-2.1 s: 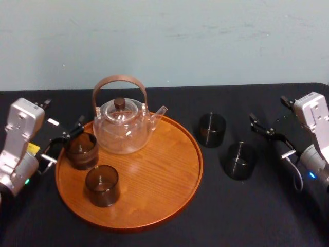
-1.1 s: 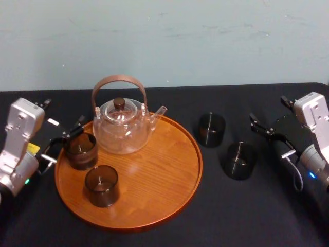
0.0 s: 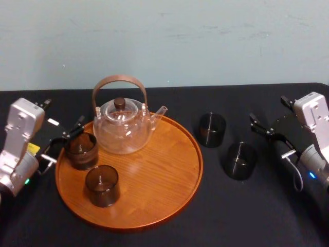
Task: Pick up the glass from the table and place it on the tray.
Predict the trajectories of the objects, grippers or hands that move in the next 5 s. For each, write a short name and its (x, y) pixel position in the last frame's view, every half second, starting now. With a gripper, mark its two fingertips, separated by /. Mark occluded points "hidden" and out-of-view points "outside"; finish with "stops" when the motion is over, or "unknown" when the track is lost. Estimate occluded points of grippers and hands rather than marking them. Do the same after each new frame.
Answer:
robot's right gripper: (253, 113)/(282, 98) (251, 114)/(280, 98) (243, 121)/(272, 104) (236, 142)/(263, 125) (235, 155)/(262, 139) (237, 159)/(263, 144) (236, 162)/(261, 148) (233, 163)/(258, 150) (227, 162)/(251, 149) stops

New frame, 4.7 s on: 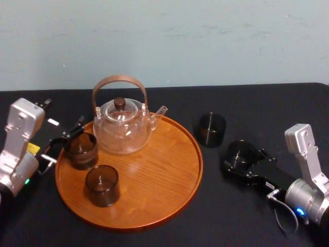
smoky brown glass cup: (241, 158) (241, 158) (242, 158) (242, 158) (241, 157) (233, 152) (210, 156) (182, 163) (155, 169) (146, 176) (145, 182)
robot's right gripper: (226, 162)/(249, 149) (227, 161)/(248, 149) (227, 161)/(248, 149) (227, 161)/(248, 149) (227, 161)/(248, 149) (220, 155)/(241, 142) (196, 160)/(215, 143) (163, 170)/(181, 150) (139, 176)/(157, 156) (131, 183)/(148, 163) (131, 190)/(148, 170)

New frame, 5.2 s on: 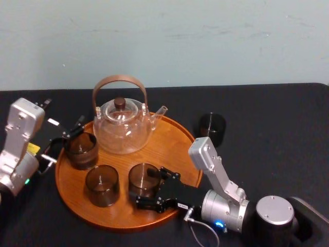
robot's right gripper: (130, 191)/(147, 171) (130, 191)/(147, 171) (130, 192)/(149, 170) (133, 187)/(151, 164) (135, 179)/(154, 154) (148, 171)/(169, 146) (183, 165)/(205, 143) (202, 164)/(225, 144) (216, 159)/(240, 142) (229, 149)/(253, 135) (226, 143)/(250, 129)

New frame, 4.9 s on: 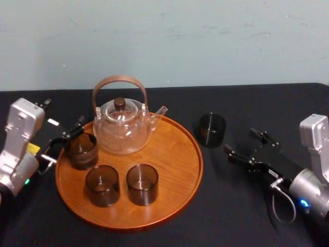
smoky brown glass cup: (212, 130) (212, 130) (212, 130) (212, 129) (212, 129) (211, 129) (210, 129) (209, 129) (210, 129) (199, 128) (187, 129)
robot's right gripper: (226, 144)/(250, 130) (223, 138)/(246, 125) (218, 134)/(240, 121) (213, 130)/(234, 117) (203, 127)/(224, 114) (198, 129)/(218, 116) (197, 133)/(217, 120) (198, 132)/(216, 120) (198, 132)/(216, 120) (192, 130)/(210, 116) (177, 134)/(193, 118)

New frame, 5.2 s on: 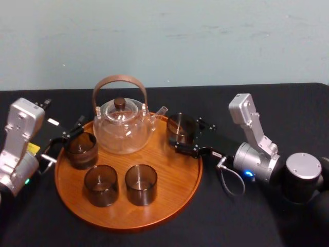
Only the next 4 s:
smoky brown glass cup: (181, 132) (175, 137) (170, 143) stops
robot's right gripper: (169, 137)/(186, 120) (164, 141)/(179, 125) (159, 148)/(175, 131) (160, 148)/(175, 131) (160, 148)/(175, 131) (159, 148)/(176, 130) (165, 137)/(183, 117) (196, 128)/(217, 109) (232, 133)/(256, 118)

